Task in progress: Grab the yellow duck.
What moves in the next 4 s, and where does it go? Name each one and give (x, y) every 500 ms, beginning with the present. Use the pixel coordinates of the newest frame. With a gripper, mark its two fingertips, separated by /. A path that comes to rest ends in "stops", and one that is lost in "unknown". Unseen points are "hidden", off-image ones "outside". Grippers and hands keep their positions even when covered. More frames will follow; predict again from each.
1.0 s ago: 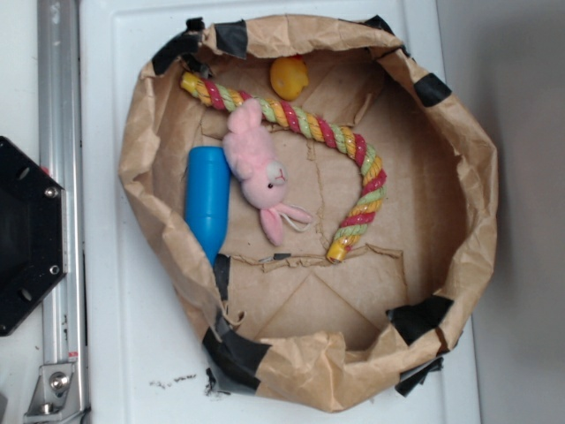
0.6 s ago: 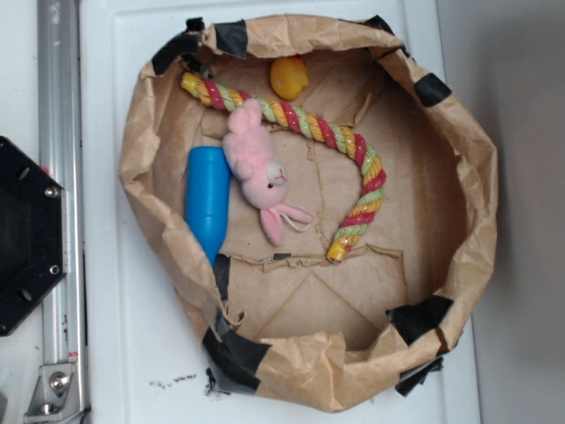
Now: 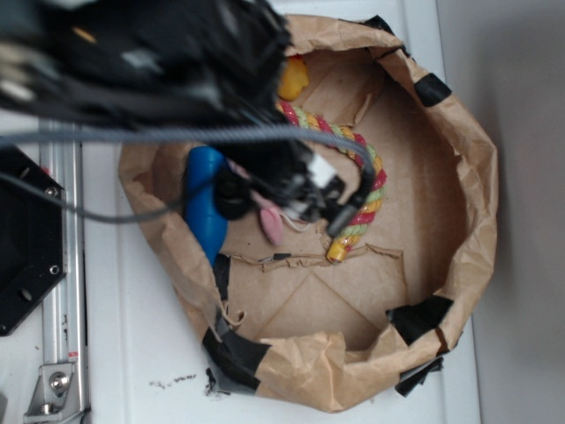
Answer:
yellow rubber duck: (289, 77) hidden hidden hidden hidden (285, 78) (275, 83) hidden hidden
black robot gripper: (240, 141)/(320, 184) (287, 105)/(366, 140) (265, 75)/(351, 106) (263, 75)/(350, 106) (251, 78)/(337, 110) (238, 80)/(326, 110) (251, 78)/(334, 108) (257, 66)/(335, 96) (254, 90)/(330, 122)

